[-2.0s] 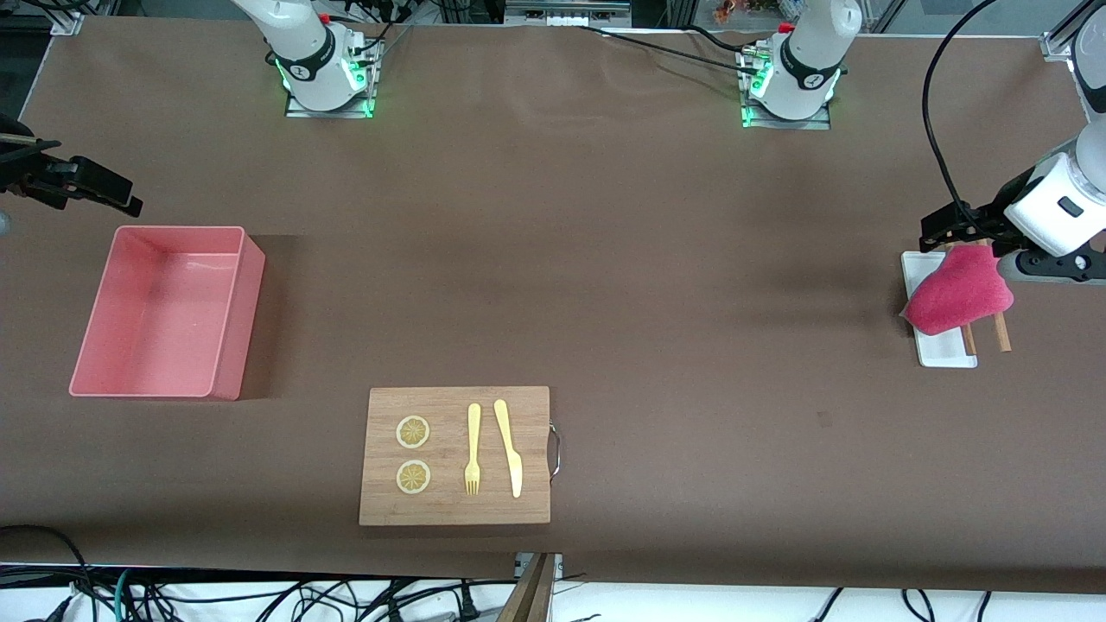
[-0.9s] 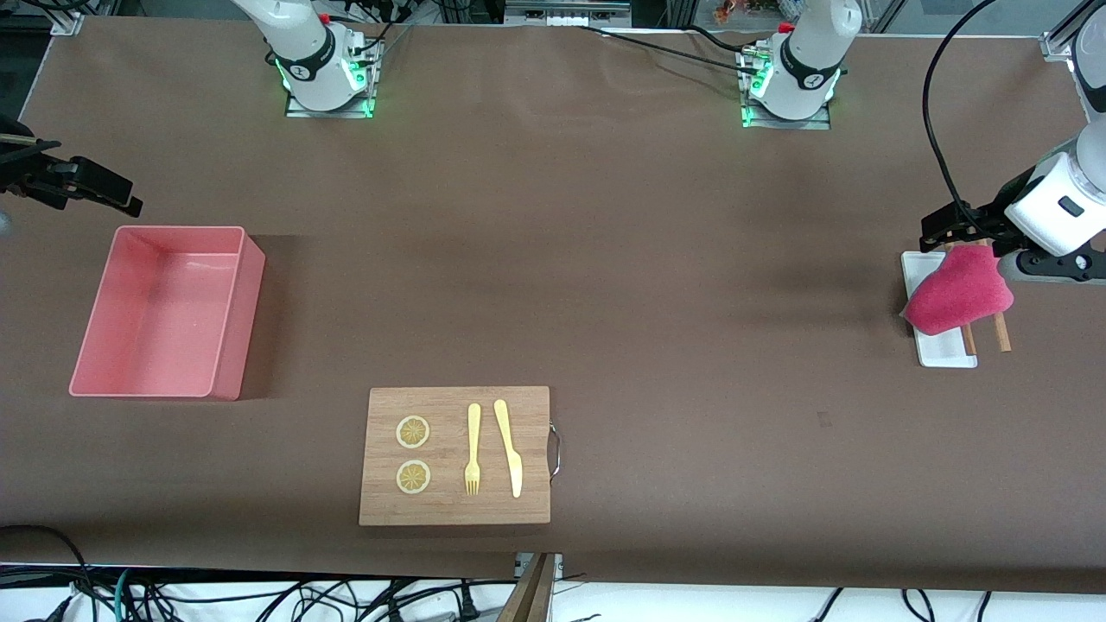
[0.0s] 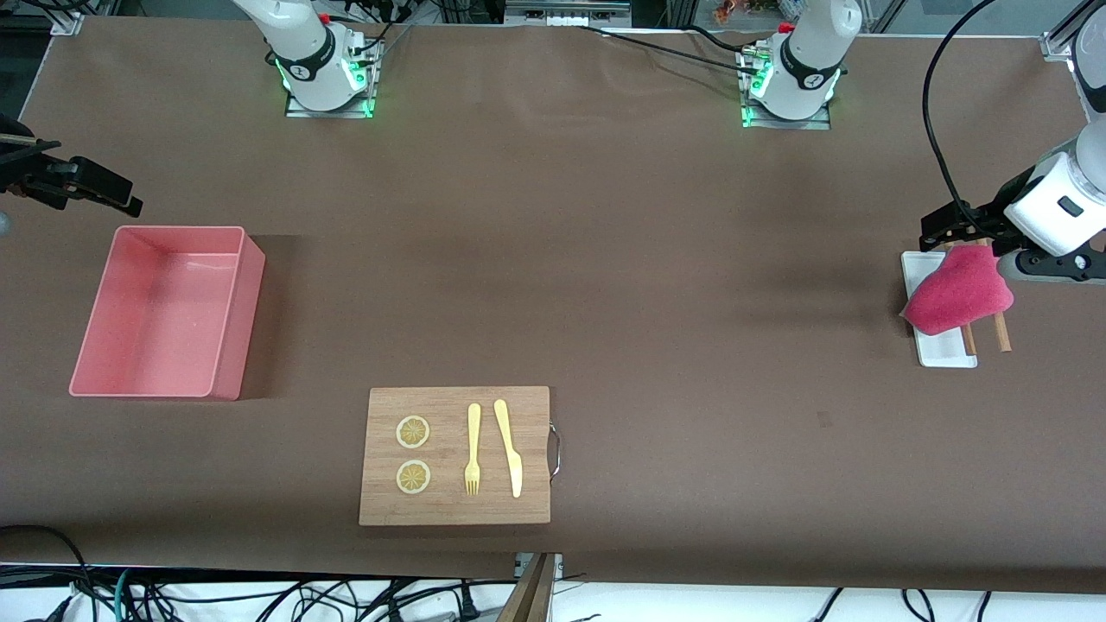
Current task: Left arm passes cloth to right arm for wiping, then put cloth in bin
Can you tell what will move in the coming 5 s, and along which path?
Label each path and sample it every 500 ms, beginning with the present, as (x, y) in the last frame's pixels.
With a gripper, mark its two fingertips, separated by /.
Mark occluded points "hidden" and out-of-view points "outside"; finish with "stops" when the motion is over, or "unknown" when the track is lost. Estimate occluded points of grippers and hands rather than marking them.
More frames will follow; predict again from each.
pink and grey cloth: (957, 290) (957, 290) (957, 290) (957, 290) (957, 290) (957, 290) (957, 290) (958, 290) (964, 290) (971, 289) (912, 289)
robot's left gripper: (924, 245)/(991, 249) (918, 234)/(984, 237) (900, 254)/(961, 255) (906, 297)/(965, 293) (914, 326)/(964, 300) (913, 331)/(952, 300) (914, 326)/(947, 293) (921, 315)/(938, 296) (931, 307)/(932, 306) (930, 299)/(931, 298) (882, 273)/(884, 272)
robot's right gripper: (68, 204)/(136, 211) (68, 204)/(136, 211) (68, 204)/(136, 211) (68, 204)/(136, 211) (68, 204)/(135, 211) (68, 204)/(136, 211) (68, 204)/(135, 211) (68, 204)/(135, 211) (68, 205)/(136, 212) (77, 218)/(143, 225) (136, 252)/(192, 263)

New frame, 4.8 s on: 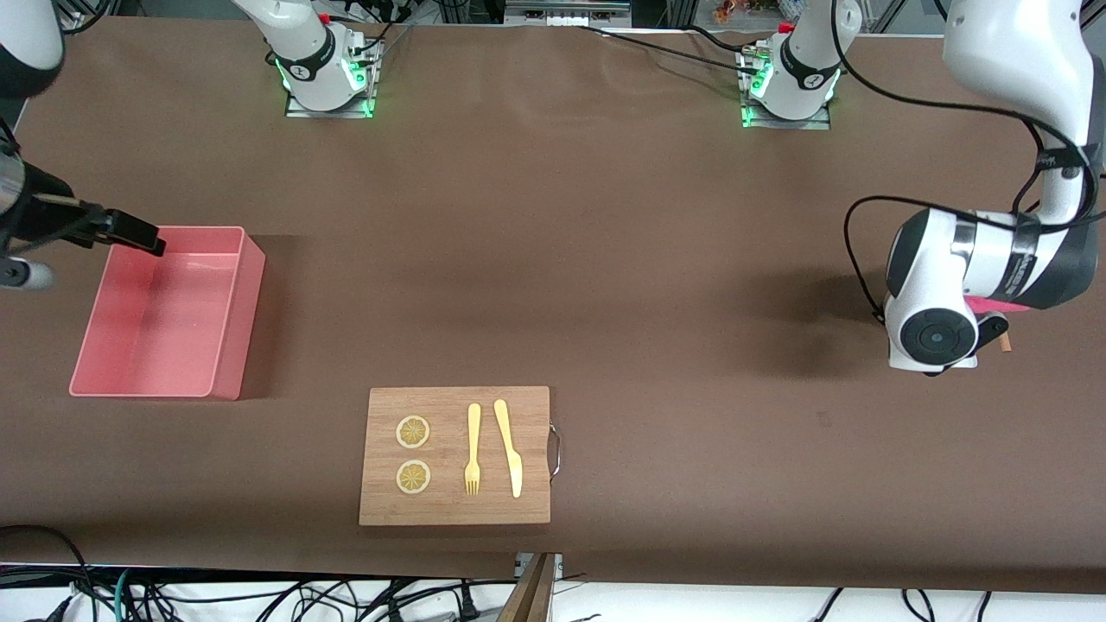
pink and grey cloth: (975, 289) (840, 290) (714, 270) (618, 259) (564, 265) (550, 266) (552, 264) (552, 268) (529, 296) (505, 282) (481, 268)
robot's left gripper: (908, 285)/(909, 284) (837, 263)/(839, 262) (735, 231)/(736, 230) (623, 223)/(624, 221) (563, 230)/(564, 228) (541, 231)/(542, 230) (542, 233)/(543, 231) (544, 235)/(544, 233) (549, 260)/(559, 223) (602, 290)/(619, 227) (680, 290)/(708, 236)
robot's right gripper: (94, 242)/(159, 249) (195, 262)/(239, 284) (302, 284)/(332, 320) (409, 294)/(433, 336) (472, 286)/(493, 329) (497, 269)/(518, 313) (515, 259)/(524, 274) (519, 267)/(520, 268) (516, 265)/(517, 266) (504, 236)/(505, 237) (438, 262)/(439, 263)

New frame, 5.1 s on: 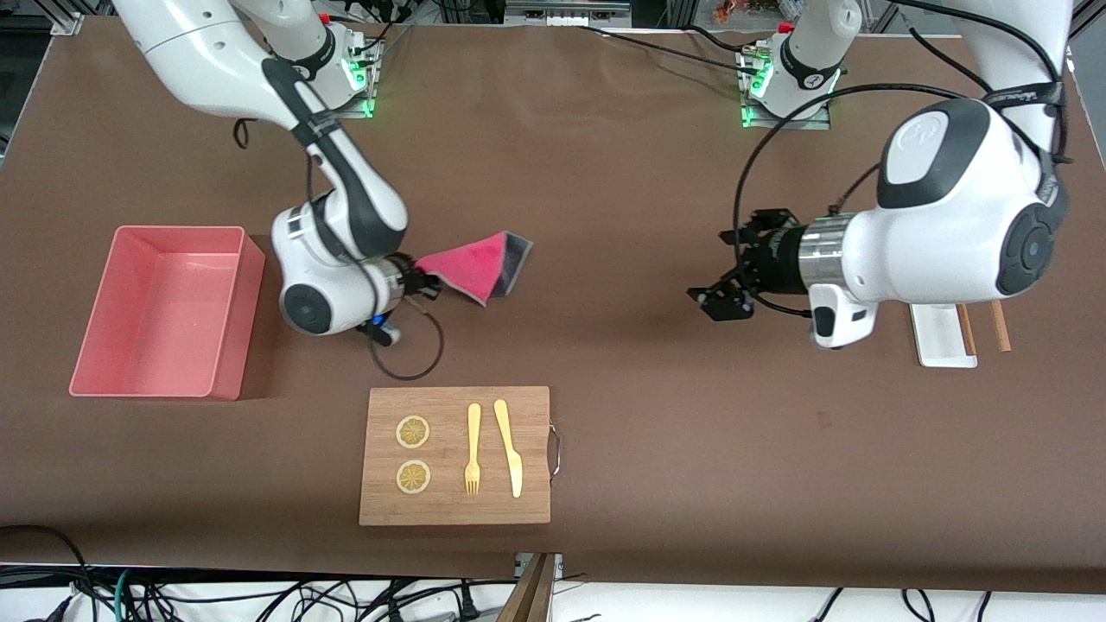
pink and grey cloth: (479, 266) (439, 273) (399, 280) (359, 287) (434, 290) (435, 294) (417, 298) (398, 303) (356, 304) (228, 274) (147, 258)
robot's left gripper: (691, 291)/(720, 239) (782, 294)/(829, 261) (851, 278)/(915, 267) (910, 262)/(980, 269) (895, 228)/(966, 242) stops
robot's right gripper: (427, 267)/(428, 268) (327, 286)/(328, 286) (278, 302)/(279, 302) (359, 301)/(360, 301) (451, 298)/(452, 298) (492, 298)/(493, 298) (431, 311)/(432, 312) (356, 322)/(357, 322) (308, 307)/(309, 307) (192, 261)/(194, 262) (84, 240)/(86, 240)

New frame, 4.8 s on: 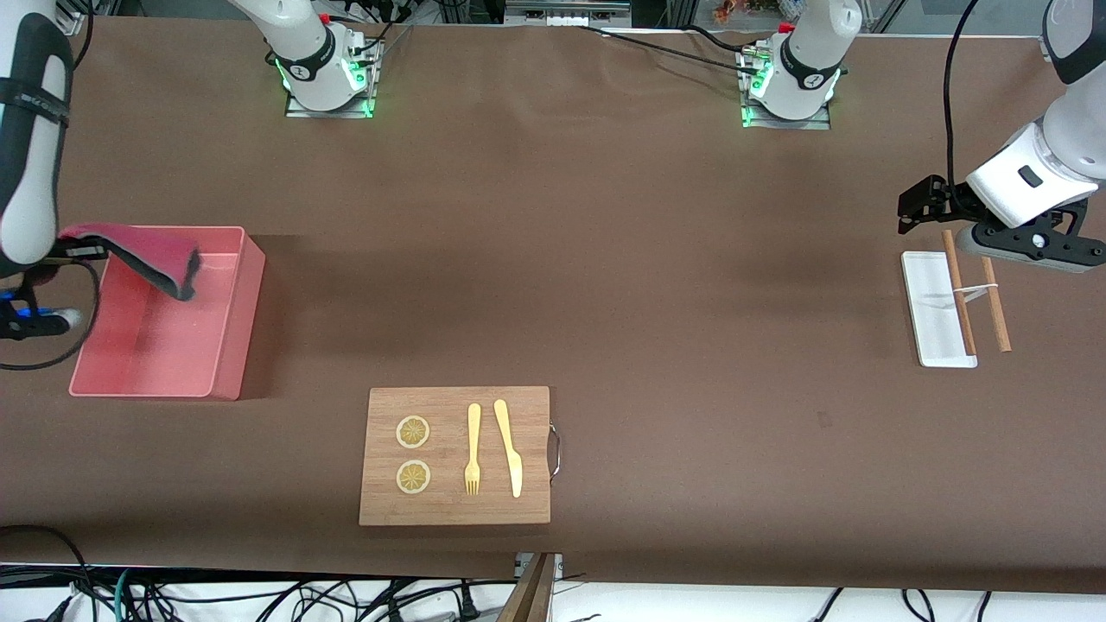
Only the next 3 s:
pink and grey cloth: (142, 254) (158, 268) (174, 282) (189, 292) stops
robot's right gripper: (105, 242)/(106, 242) (101, 266)/(103, 266) (151, 301)/(152, 301) (141, 316)/(172, 313) (78, 280)/(134, 273) (54, 242)/(124, 233) (27, 203)/(102, 198)

